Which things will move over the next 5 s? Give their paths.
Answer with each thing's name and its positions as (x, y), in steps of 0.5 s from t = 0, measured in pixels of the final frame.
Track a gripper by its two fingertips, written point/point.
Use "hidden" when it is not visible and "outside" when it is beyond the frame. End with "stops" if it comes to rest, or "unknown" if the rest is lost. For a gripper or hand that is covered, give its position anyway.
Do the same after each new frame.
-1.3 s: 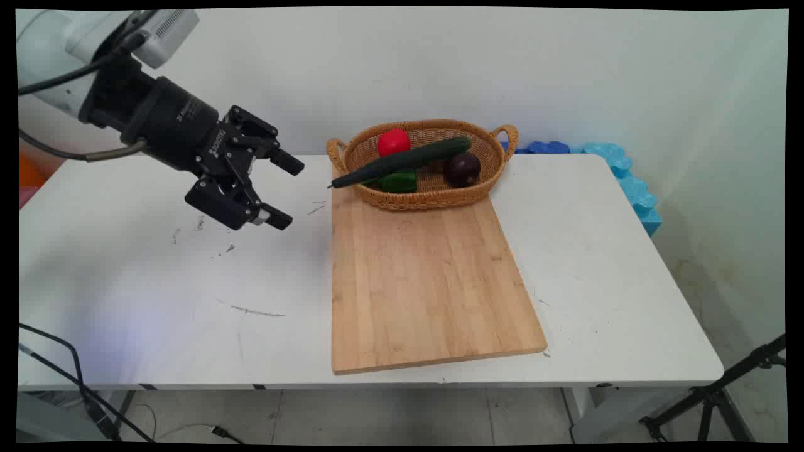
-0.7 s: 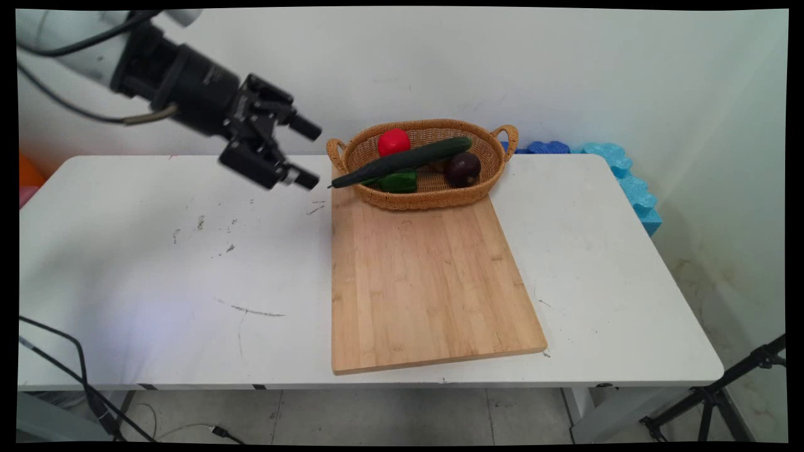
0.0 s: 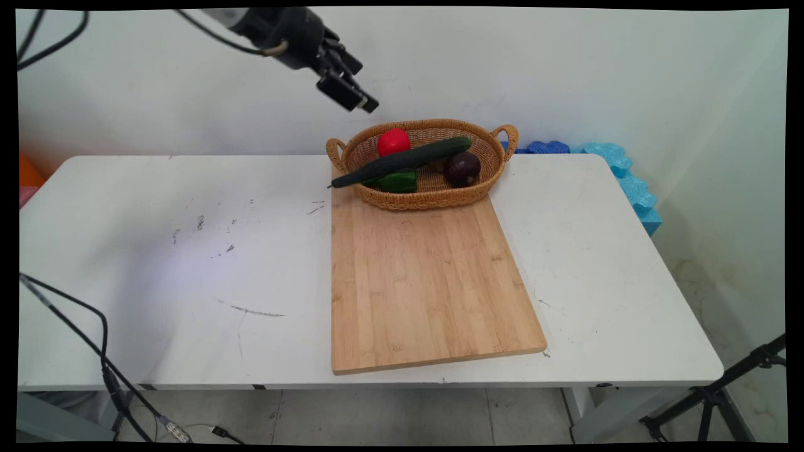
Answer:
long dark green cucumber: (402, 161) (402, 161) (402, 161) (402, 161) (403, 159) (408, 148) (413, 137) (411, 134) (396, 150) (389, 174) (390, 208)
black two-finger gripper: (376, 108)/(359, 70) (382, 112)/(364, 80) (395, 132)/(378, 106) (408, 149)/(392, 129) (416, 156)/(404, 141) (419, 145)/(407, 134) (422, 135)/(411, 128) (416, 133)/(409, 128) (396, 150)/(396, 142) (387, 175)/(392, 166) (391, 212)/(397, 202)

